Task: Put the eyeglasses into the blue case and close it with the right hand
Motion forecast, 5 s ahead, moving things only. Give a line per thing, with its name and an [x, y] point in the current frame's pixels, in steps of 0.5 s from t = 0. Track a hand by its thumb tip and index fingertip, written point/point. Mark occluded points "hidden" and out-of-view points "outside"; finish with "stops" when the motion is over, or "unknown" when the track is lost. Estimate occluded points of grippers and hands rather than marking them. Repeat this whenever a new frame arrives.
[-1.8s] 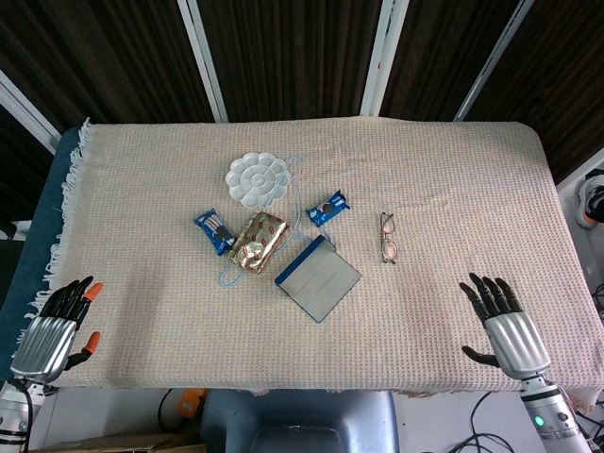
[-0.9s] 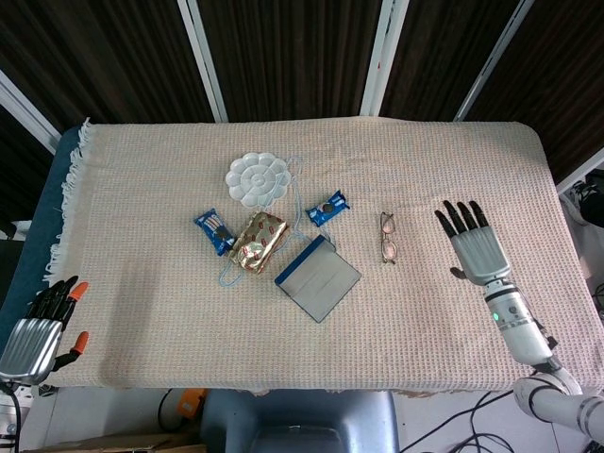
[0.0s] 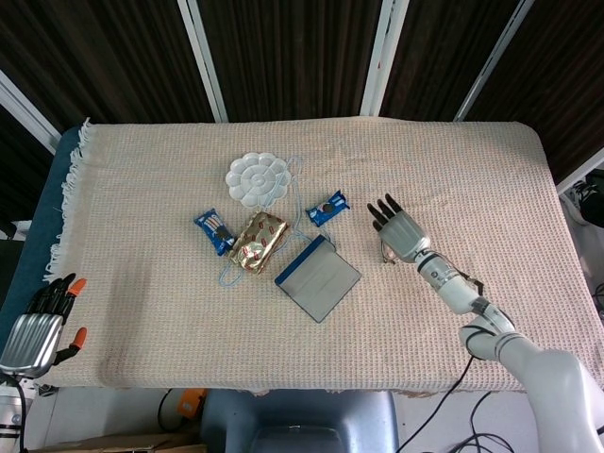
thin-framed eyeglasses: [388, 238] [388, 238] [388, 238] [400, 244] [411, 248] [411, 250] [409, 253] [398, 261] [369, 277] [339, 285] [321, 284]
right robot hand: [385, 241]/[375, 225] [382, 241]/[371, 227] [386, 241]/[380, 233] [400, 244]/[394, 236] [412, 247]/[406, 238] [410, 249]/[403, 240] [406, 252]/[400, 243] [395, 260]/[389, 251] [366, 274]/[359, 266] [335, 281]/[327, 273] [315, 279]/[307, 271]

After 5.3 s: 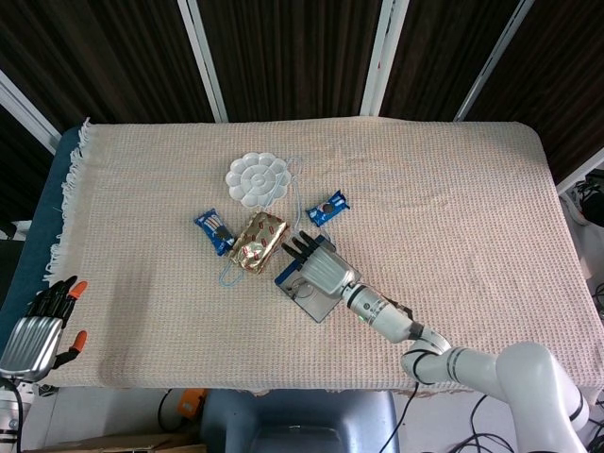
thin-framed eyeglasses: [313, 281] [314, 280] [313, 280] [312, 279] [308, 278] [303, 277] [299, 274] stops
right robot hand: [308, 277]/[299, 268] [310, 274]/[298, 259] [305, 272]/[285, 249] [302, 268]/[281, 244] [296, 265]/[276, 239] [290, 263]/[267, 235] [287, 261]/[264, 230] [288, 259]/[265, 226] [322, 283]/[302, 259] [340, 298]/[326, 282] [339, 298]/[329, 285]

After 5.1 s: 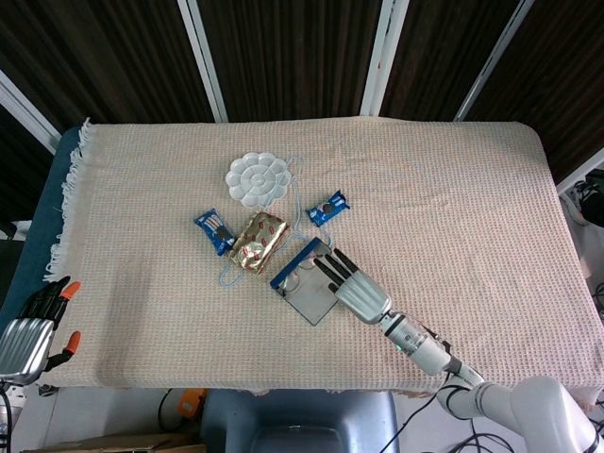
thin-framed eyeglasses: [298, 272] [298, 272] [298, 271] [297, 271] [297, 270] [294, 268] [291, 267] [290, 267] [292, 267] [307, 272] [332, 289]
blue folding glasses case: [314, 281] [314, 281] [314, 280] [313, 279] [313, 278] [309, 276] [304, 273] [301, 270] [302, 270] [317, 276] [341, 294]
right robot hand: [339, 298]/[329, 286] [337, 297]/[326, 285] [336, 297]/[324, 283] [336, 295]/[324, 281] [335, 294]/[323, 279] [332, 290]/[320, 274] [328, 286]/[316, 269] [321, 283]/[309, 267] [319, 284]/[309, 271] [333, 292]/[323, 279] [359, 311]/[348, 299]

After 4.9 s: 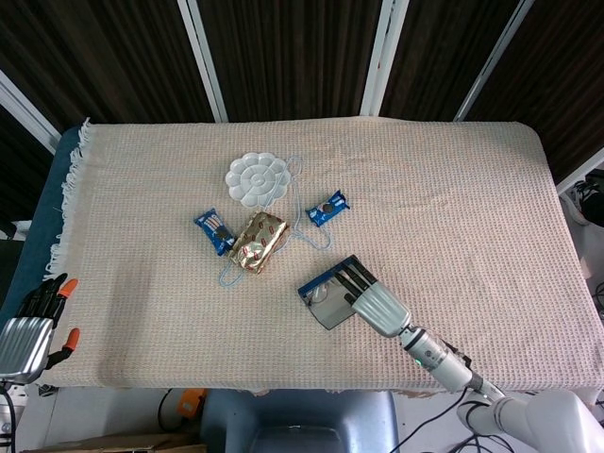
right robot hand: [356, 309]/[345, 296] [358, 311]/[347, 299] [351, 303]/[341, 289] [346, 295]/[338, 278] [343, 287]/[335, 268] [343, 282]/[326, 250] [343, 278]/[323, 241] [346, 285]/[331, 254] [352, 293]/[340, 267] [351, 293]/[339, 267] [360, 291]/[346, 261]

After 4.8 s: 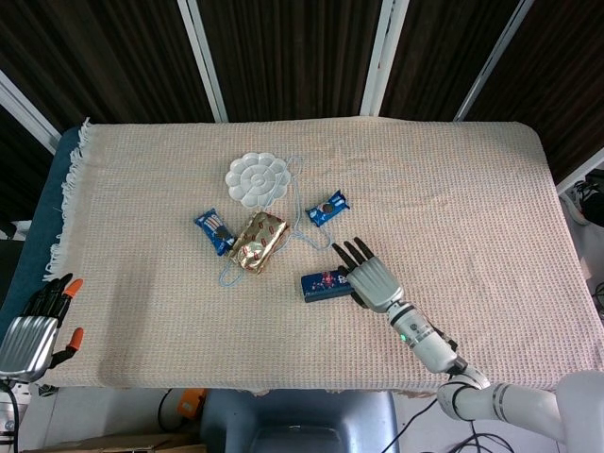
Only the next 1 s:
right robot hand: [352, 293]/[339, 268] [372, 287]/[357, 251] [434, 314]/[431, 260]

